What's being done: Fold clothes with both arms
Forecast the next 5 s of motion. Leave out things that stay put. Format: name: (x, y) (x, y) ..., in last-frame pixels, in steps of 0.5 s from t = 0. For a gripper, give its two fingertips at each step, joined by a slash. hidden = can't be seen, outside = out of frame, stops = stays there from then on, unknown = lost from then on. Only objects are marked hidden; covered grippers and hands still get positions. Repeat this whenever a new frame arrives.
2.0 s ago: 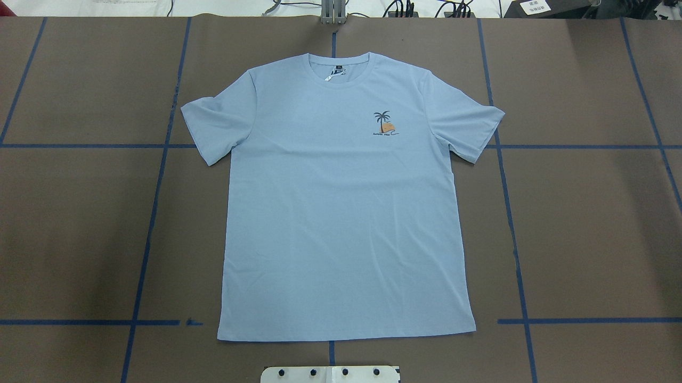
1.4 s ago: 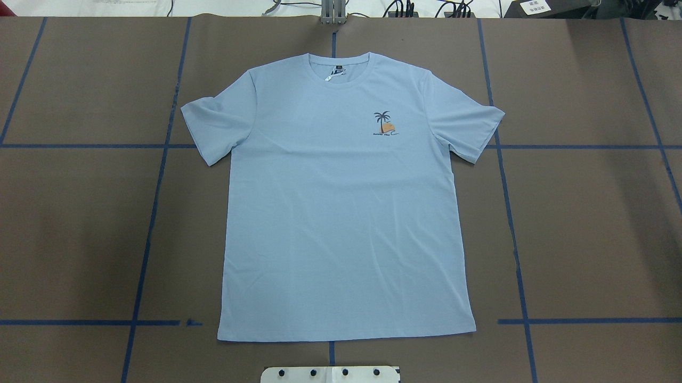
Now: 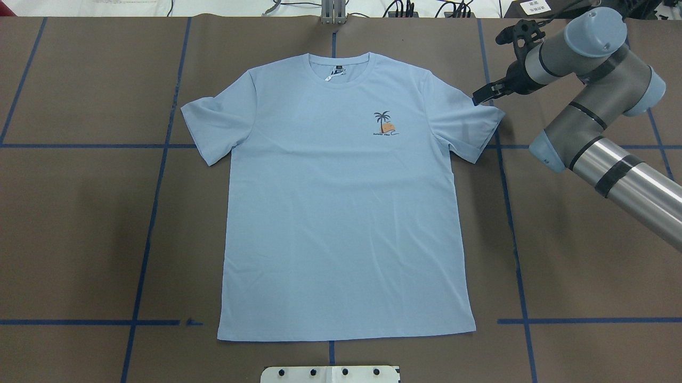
robot's left gripper: outside outside outside outside outside outside outside outside outside outside outside/(19, 74)
robot's right gripper: (475, 103)/(505, 93) (478, 109)/(508, 99) (482, 113)/(506, 106) (485, 117)/(500, 112) (489, 120)/(498, 118) (493, 118)/(499, 116) (489, 110)/(489, 110) (432, 106)/(432, 106) (366, 107)/(366, 106) (363, 92)/(381, 92) (373, 81)/(409, 82)

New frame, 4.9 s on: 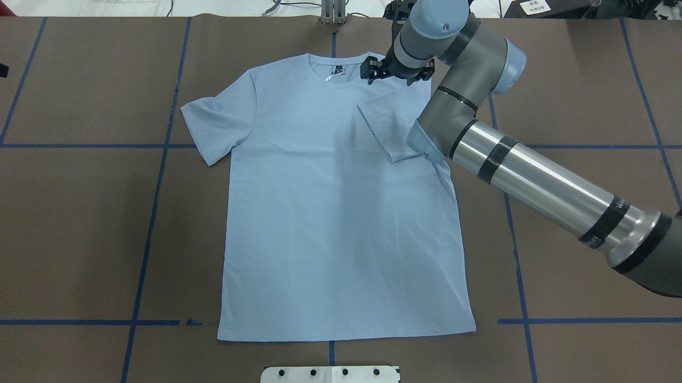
robot's left gripper: outside/(8, 74) (73, 93)/(110, 88) (137, 109)/(172, 99) (164, 115)/(196, 104) (171, 114)/(198, 105) (176, 112)/(201, 104) (183, 109)/(198, 105) (192, 104)/(193, 104) (217, 102)/(218, 102) (276, 88)/(277, 88) (286, 78)/(294, 74)
robot's right gripper: (371, 81)/(407, 82) (399, 81)/(440, 80) (436, 92)/(481, 90) (443, 97)/(488, 94) (441, 99)/(485, 97) (440, 99)/(483, 96) (440, 99)/(483, 97) (441, 100)/(484, 98) (441, 101)/(484, 98) (444, 104)/(486, 102) (445, 105)/(487, 103)

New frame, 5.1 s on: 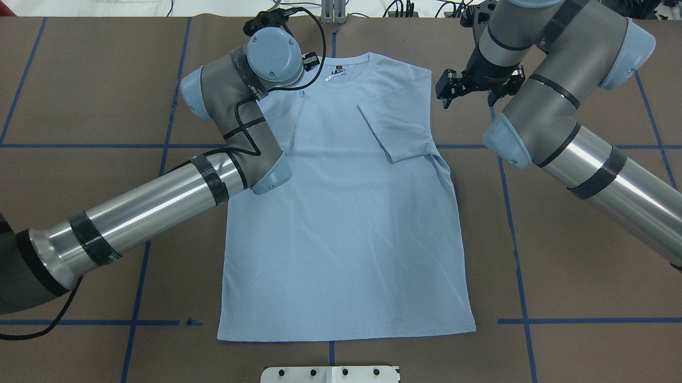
robot's left gripper: (285, 77)/(298, 72) (274, 85)/(309, 75) (223, 120)/(262, 116) (185, 148)/(228, 147) (184, 161)/(227, 159) (188, 167)/(231, 165) stops
robot's right gripper: (446, 106)/(487, 104) (444, 106)/(483, 104) (437, 157)/(478, 159) (430, 258)/(471, 259) (457, 307)/(497, 306) (447, 313)/(486, 312) (451, 312)/(471, 312) (460, 313)/(469, 312) (453, 316)/(479, 315) (453, 322)/(486, 321) (456, 325)/(482, 324)

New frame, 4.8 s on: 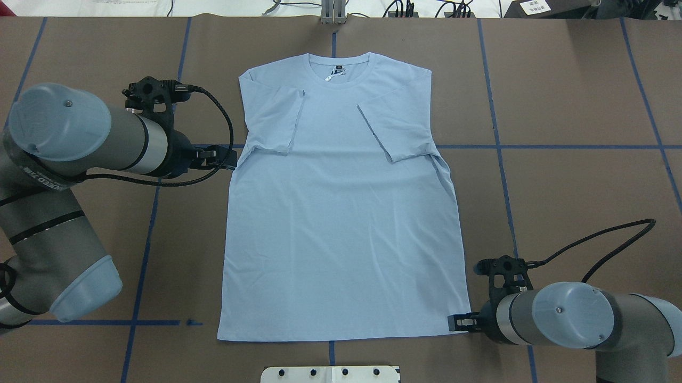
robot's left gripper: (189, 166)/(232, 165) (190, 166)/(233, 164) (191, 166)/(234, 164) (205, 197)/(248, 191) (230, 294)/(272, 278) (213, 327)/(255, 309) (205, 336)/(245, 318) (207, 344)/(245, 326) (208, 339)/(246, 323) stops
robot's right gripper: (454, 324)/(484, 323) (460, 327)/(476, 326) (466, 325)/(467, 325) (460, 321)/(461, 321) (456, 308)/(457, 308) (456, 300)/(457, 300) stops

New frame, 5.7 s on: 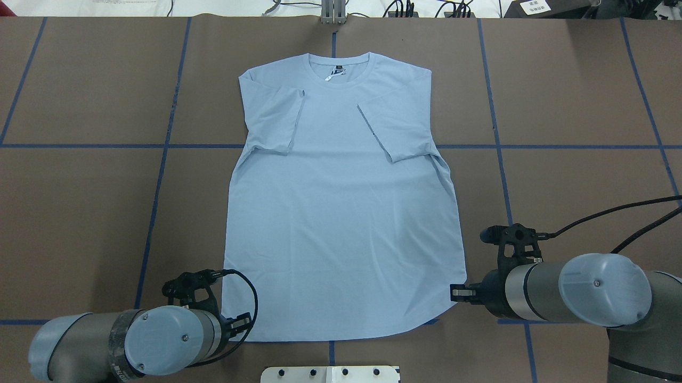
light blue t-shirt: (341, 202) (341, 202) (341, 202) (341, 203) (340, 208) (334, 233) (338, 255) (334, 243) (331, 220) (329, 203) (326, 193)
robot's left gripper: (211, 336)/(242, 325) (216, 335)/(238, 327) (226, 332)/(233, 329) (230, 332)/(231, 331) (225, 341)/(226, 340) (216, 382)/(217, 382) outside (201, 371)/(203, 371) (192, 304)/(193, 304) (198, 249)/(198, 249) (197, 175)/(198, 174)
robot's right gripper: (457, 295)/(458, 295) (457, 296)/(458, 296) (457, 295)/(458, 295) (457, 296)/(458, 296) (463, 305)/(464, 305) (483, 338)/(484, 338) (506, 377)/(507, 377) (478, 336)/(479, 336) (460, 228)/(461, 229) (442, 176)/(443, 176) (435, 147)/(436, 148)

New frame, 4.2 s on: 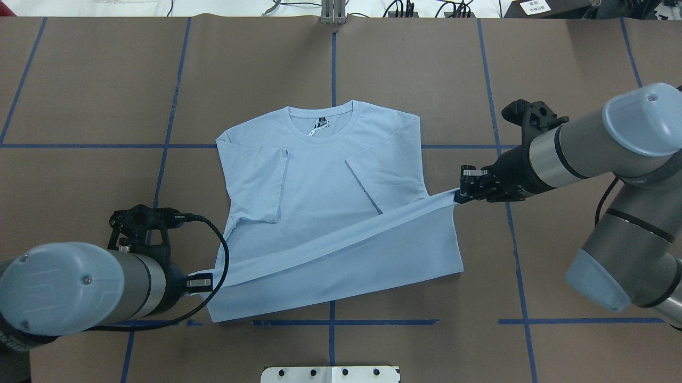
light blue t-shirt: (330, 209) (328, 199) (325, 189) (322, 182) (322, 177) stops
robot's left gripper: (190, 283)/(191, 283) (199, 208)/(200, 208) (197, 158)/(198, 158) (197, 136)/(198, 136) (204, 121)/(205, 121) (209, 117)/(210, 117) (212, 118)/(213, 117) (210, 118)/(219, 117) (195, 118)/(232, 113) (198, 118)/(237, 111) (201, 126)/(239, 117)
robot's right gripper: (456, 198)/(456, 198) (435, 162)/(436, 162) (428, 131)/(429, 131) (421, 116)/(422, 116) (429, 109)/(429, 109) (424, 107)/(425, 107) (420, 109)/(421, 109) (419, 110)/(423, 112) (403, 119)/(432, 130) (415, 177)/(448, 187) (421, 203)/(455, 211)

